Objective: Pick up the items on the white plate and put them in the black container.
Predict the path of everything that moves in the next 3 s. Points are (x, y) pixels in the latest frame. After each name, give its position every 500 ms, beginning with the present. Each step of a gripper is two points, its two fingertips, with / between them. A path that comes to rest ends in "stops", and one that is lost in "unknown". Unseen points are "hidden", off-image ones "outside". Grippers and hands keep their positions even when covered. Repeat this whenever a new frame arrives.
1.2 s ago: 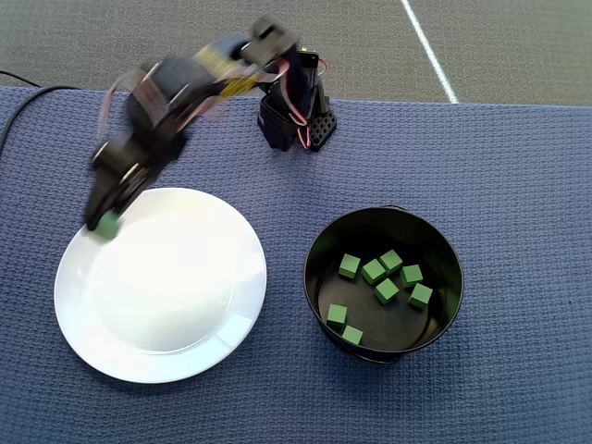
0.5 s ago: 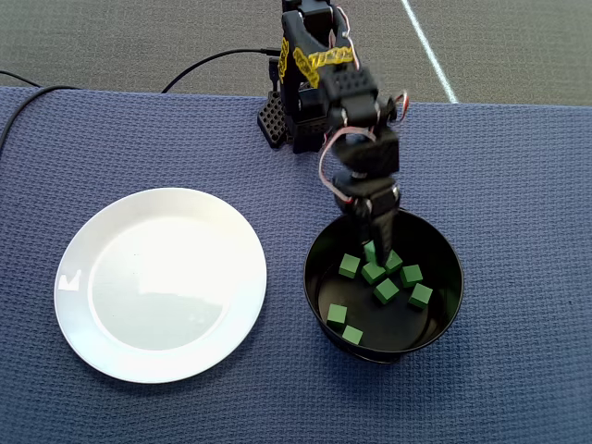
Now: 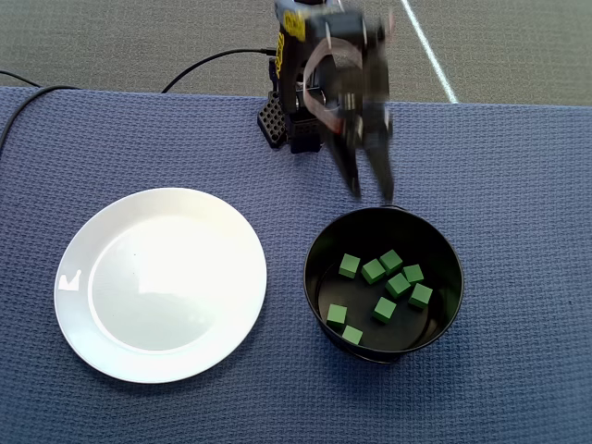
black robot gripper: (357, 197)/(388, 201) (315, 136)/(361, 131) (290, 180)/(330, 178) (278, 201)/(318, 198) (278, 203)/(319, 200) (282, 205)/(322, 199) (287, 206)/(327, 196)

